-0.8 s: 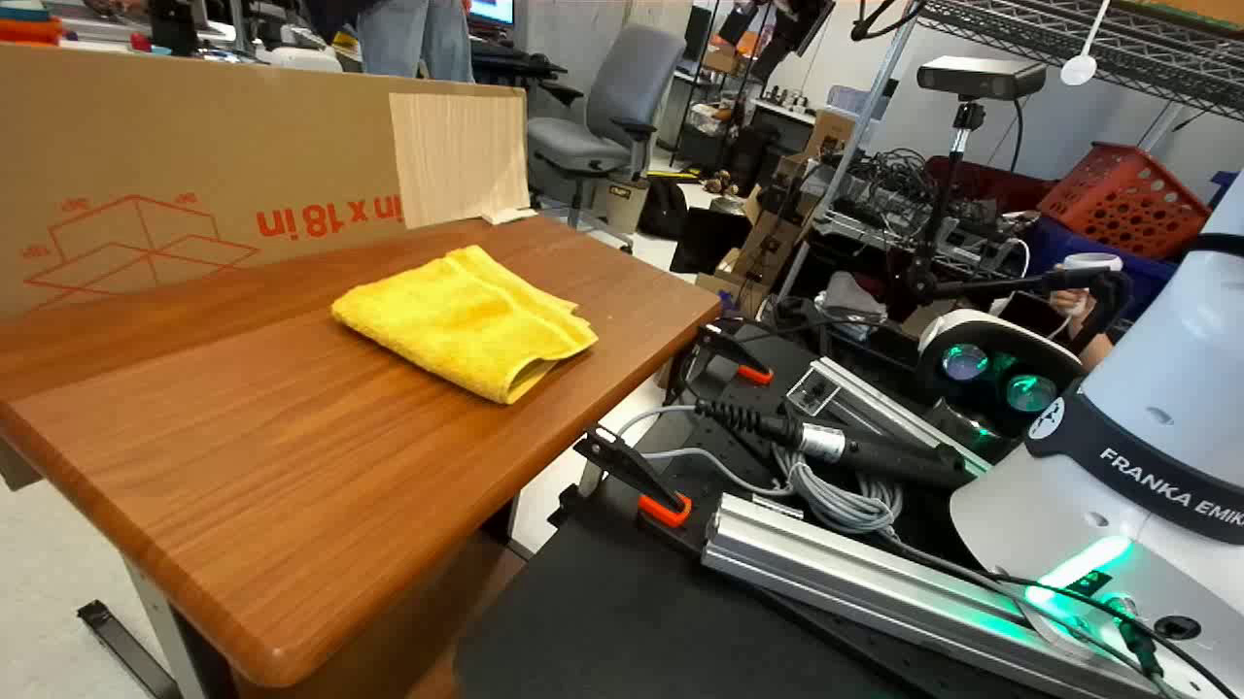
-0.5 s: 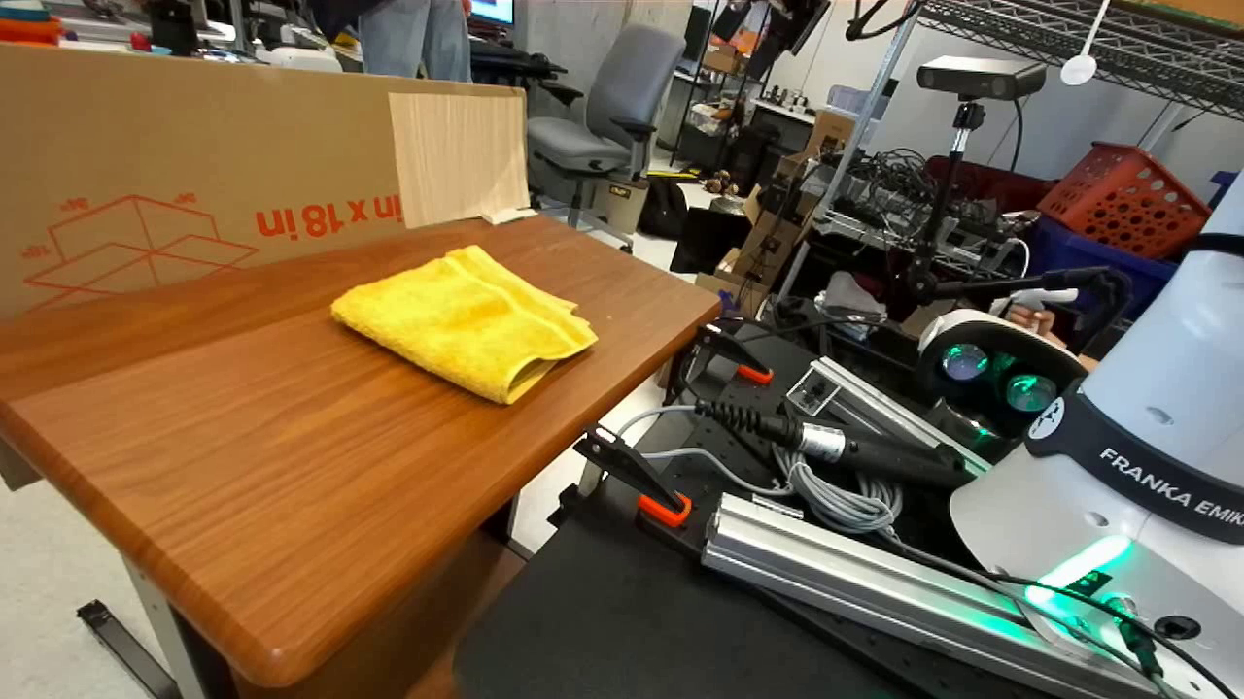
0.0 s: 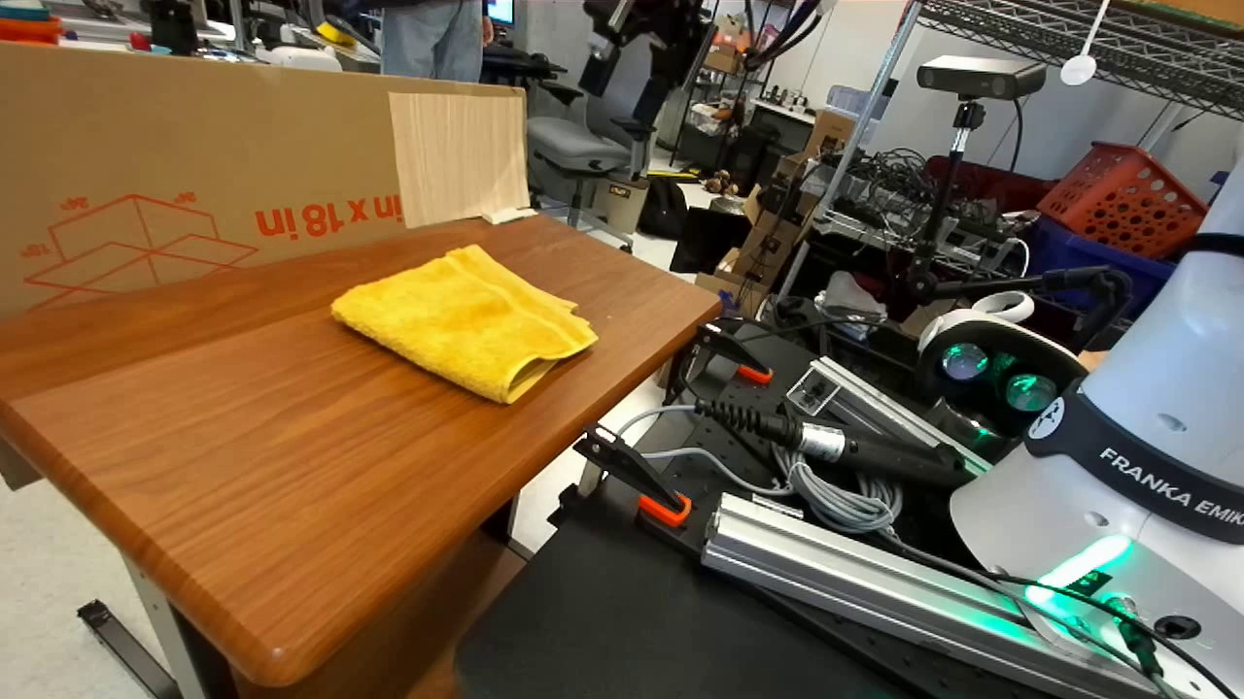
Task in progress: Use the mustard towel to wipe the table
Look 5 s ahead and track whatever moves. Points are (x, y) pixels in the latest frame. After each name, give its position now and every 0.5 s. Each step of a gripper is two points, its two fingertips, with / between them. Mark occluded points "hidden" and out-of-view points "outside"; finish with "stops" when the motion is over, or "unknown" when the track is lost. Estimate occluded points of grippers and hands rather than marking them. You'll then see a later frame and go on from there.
mustard yellow towel: (466, 322) (466, 322) (466, 322) (466, 322) (466, 322) (476, 315) (466, 315) (368, 356) (256, 403) (371, 319) (556, 297)
gripper: (642, 121)/(596, 94) (612, 154)/(559, 139) (630, 173)/(578, 160) (578, 237)/(521, 236) (494, 282)/(420, 292) (504, 315)/(436, 333) (497, 303)/(429, 321) (383, 366)/(284, 412) (303, 403)/(183, 478) (404, 309)/(324, 351) (566, 289)/(512, 323)

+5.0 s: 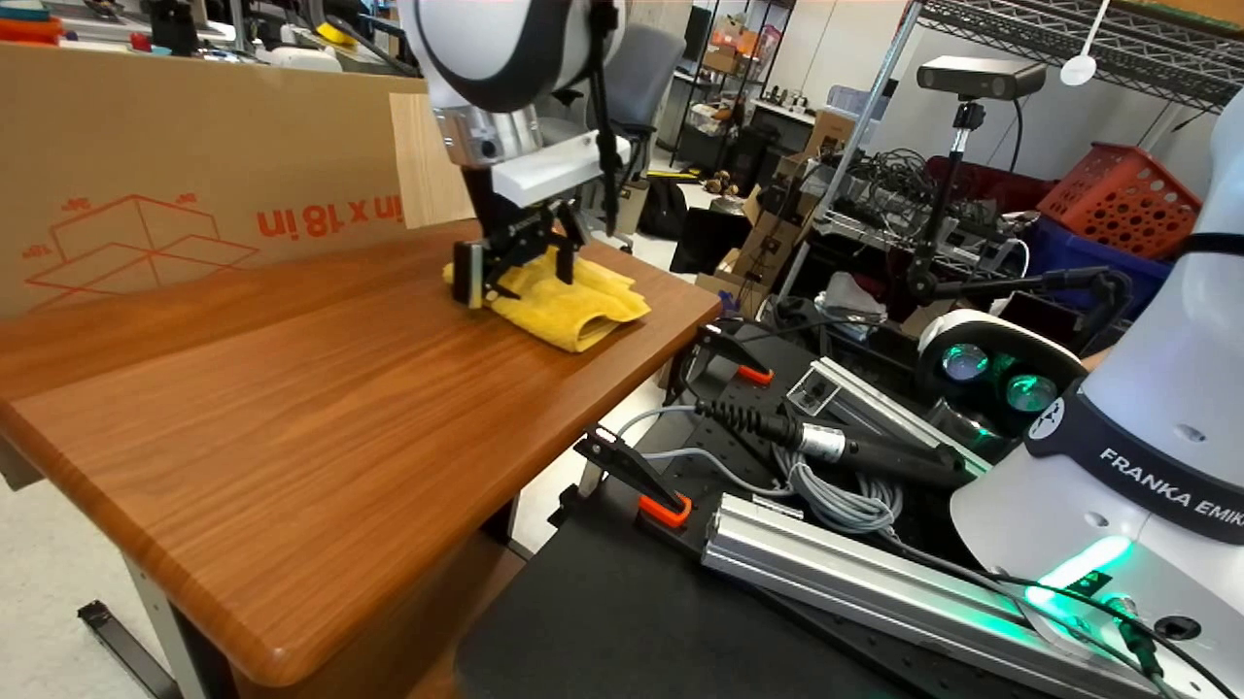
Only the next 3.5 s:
mustard yellow towel: (556, 297) (640, 292) (631, 278) (616, 263) (536, 273) (382, 324) (161, 470) (148, 419)
gripper: (566, 289)/(512, 323) (651, 289)/(601, 314) (663, 284)/(609, 302) (639, 267)/(582, 277) (569, 267)/(505, 272) (412, 318)/(318, 337) (202, 439)/(19, 536) (212, 339)/(54, 404)

